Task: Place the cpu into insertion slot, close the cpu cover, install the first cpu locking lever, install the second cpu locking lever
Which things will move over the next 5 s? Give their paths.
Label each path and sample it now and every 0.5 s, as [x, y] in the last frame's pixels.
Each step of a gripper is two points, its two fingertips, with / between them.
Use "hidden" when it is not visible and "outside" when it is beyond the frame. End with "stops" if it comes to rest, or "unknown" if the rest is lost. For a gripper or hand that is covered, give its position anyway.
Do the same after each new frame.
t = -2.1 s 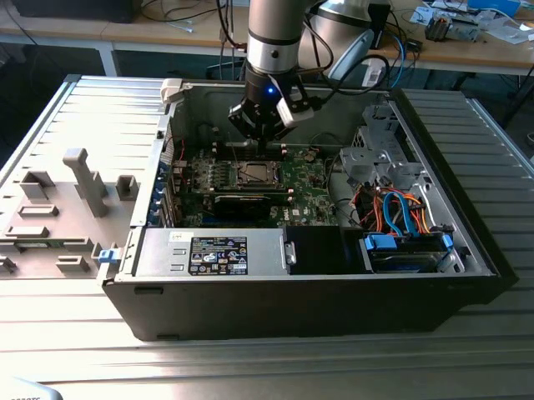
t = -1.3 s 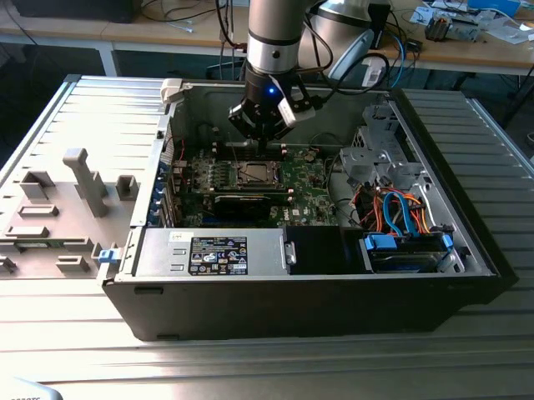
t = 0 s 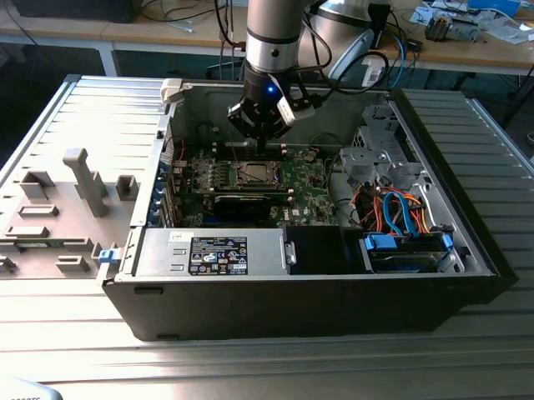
gripper: [260, 152]/[260, 152] [259, 151]/[259, 151] [258, 150]/[258, 150] [257, 150]/[256, 150] [252, 149]/[252, 149] [245, 149]/[245, 149] [237, 148]/[237, 148] [225, 147]/[225, 147] [221, 143]/[221, 143] [222, 138]/[221, 138] [222, 138]/[222, 138]

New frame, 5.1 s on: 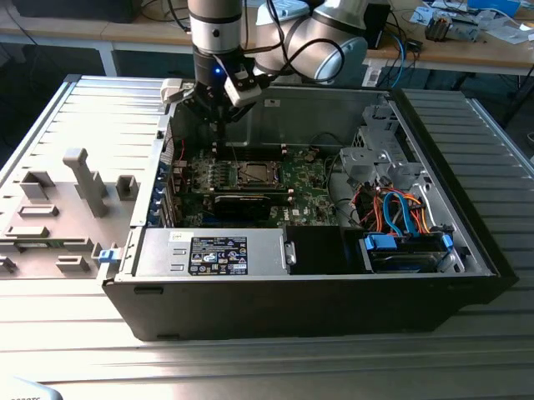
thin metal CPU locking lever: [233, 148] [234, 148] [236, 148] [238, 148] [247, 151] [253, 153] stops
gripper: [222, 138]/[222, 138] [226, 138]/[225, 138] [230, 138]/[230, 138] [236, 138]/[236, 138] [240, 138]/[240, 138] [244, 138]/[244, 138] [246, 138]/[246, 138] [249, 138]/[249, 138] [251, 139]/[250, 139] [252, 139]/[252, 139] [256, 139]/[256, 139]

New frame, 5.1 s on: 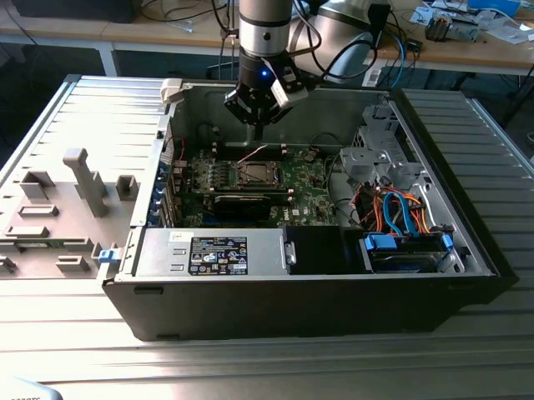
gripper: [257, 139]/[257, 139] [258, 139]/[258, 139] [259, 140]/[258, 140] [259, 141]/[259, 141] [259, 144]/[259, 144] [259, 145]/[259, 145] [259, 146]/[258, 146] [255, 146]/[255, 146] [251, 148]/[251, 148] [250, 152]/[250, 152] [252, 155]/[251, 155]

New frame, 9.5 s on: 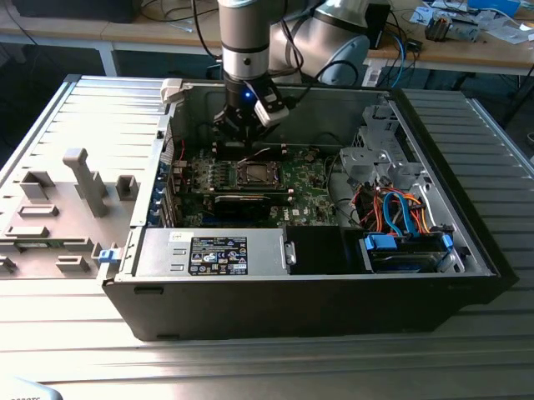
gripper: [248, 155]/[248, 155] [253, 159]/[253, 159] [255, 161]/[255, 161] [257, 161]/[257, 161] [260, 161]/[260, 161] [263, 160]/[263, 160] [264, 158]/[263, 158] [264, 154]/[264, 154] [265, 159]/[264, 159] [265, 166]/[265, 166] [266, 168]/[265, 168]

